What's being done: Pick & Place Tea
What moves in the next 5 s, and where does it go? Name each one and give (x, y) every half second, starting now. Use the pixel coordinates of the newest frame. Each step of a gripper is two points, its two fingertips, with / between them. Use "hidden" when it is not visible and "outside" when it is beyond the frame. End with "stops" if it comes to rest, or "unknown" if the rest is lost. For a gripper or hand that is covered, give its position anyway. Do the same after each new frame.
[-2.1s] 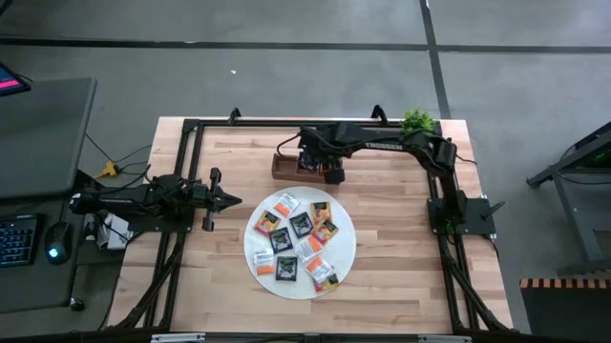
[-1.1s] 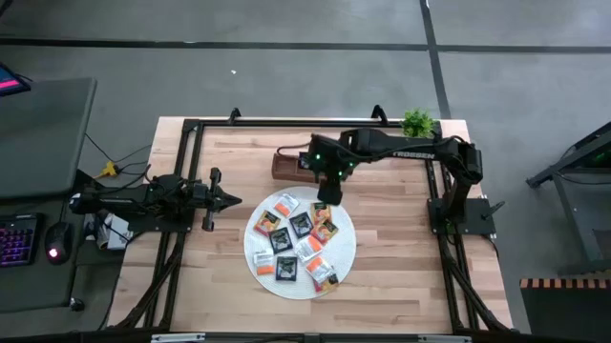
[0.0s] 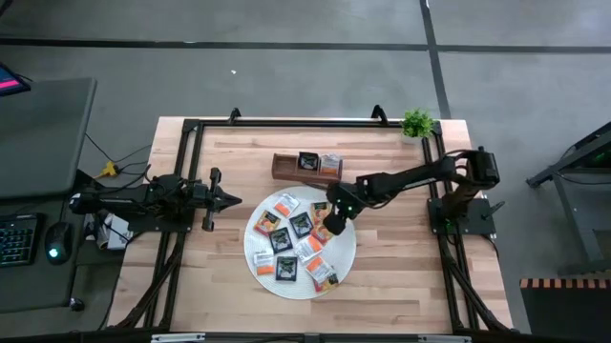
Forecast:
robot's right gripper: (329, 225)/(337, 217) (321, 227)/(329, 218) (318, 229)/(326, 220) (318, 228)/(325, 220) (323, 234)/(323, 220) (326, 236)/(318, 223) (322, 238)/(315, 225) (325, 240)/(315, 222) (329, 231)/(316, 215) (327, 232)/(314, 217) (329, 237)/(315, 223)

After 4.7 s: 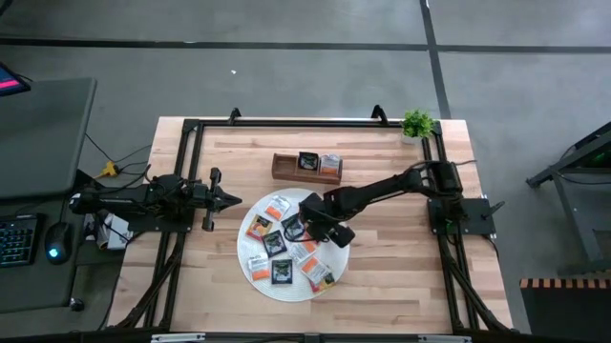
robot's right gripper: (327, 234)/(314, 219) (329, 237)/(316, 223) (326, 234)/(319, 225) (323, 229)/(322, 229) (324, 224)/(323, 224) (317, 210)/(317, 210) (302, 186)/(302, 186) (289, 163)/(289, 163) (285, 154)/(285, 154) (293, 157)/(293, 157) (296, 160)/(296, 160)

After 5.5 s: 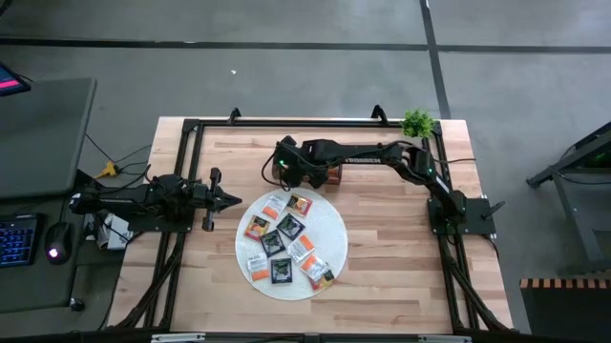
robot's right gripper: (296, 163)/(296, 163) (294, 164)/(293, 163) (297, 162)/(296, 160) (294, 159)/(293, 156) (289, 167)/(289, 167) (290, 167)/(290, 167) (288, 170)/(288, 170) (283, 161)/(283, 161) (280, 165)/(280, 165) (295, 210)/(295, 210) (325, 243)/(325, 243)

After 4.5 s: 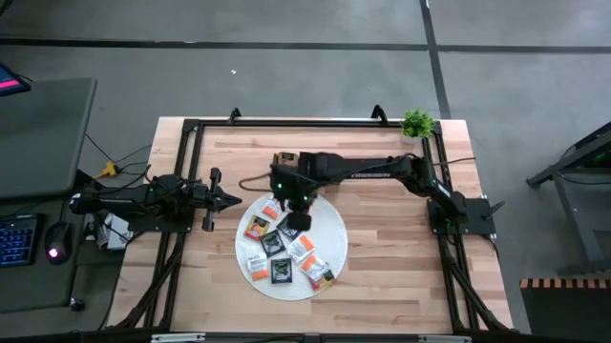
robot's right gripper: (295, 210)/(295, 210) (325, 243)/(325, 243) (349, 279)/(350, 277) (338, 278)/(347, 273) (329, 282)/(338, 278) (327, 287)/(336, 283) (324, 283)/(333, 278) (326, 281)/(331, 278) (328, 279)/(331, 278) stops

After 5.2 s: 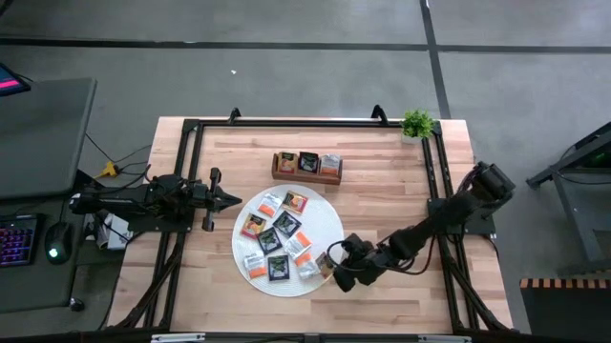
yellow and red tea bag: (327, 264) (326, 241) (298, 195) (283, 166) stops
robot's right gripper: (335, 270)/(335, 270) (338, 243)/(338, 243) (326, 193)/(326, 193) (301, 163)/(301, 163) (292, 156)/(292, 156) (292, 154)/(292, 154) (296, 157)/(296, 157) (296, 156)/(296, 156) (295, 162)/(295, 162) (294, 162)/(296, 159) (295, 162)/(299, 152)

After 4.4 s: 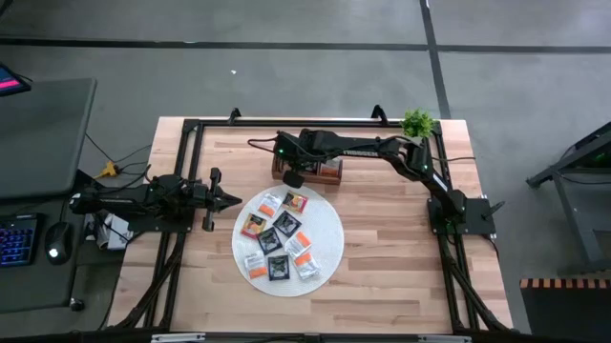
robot's right gripper: (295, 162)/(295, 160) (293, 161)/(297, 153) (311, 192)/(316, 182) (343, 231)/(348, 221) (348, 284)/(352, 276) (326, 285)/(330, 276) (328, 279)/(333, 270) (332, 278)/(336, 269) (348, 242)/(350, 238) (370, 200)/(370, 200) (379, 195)/(379, 195)

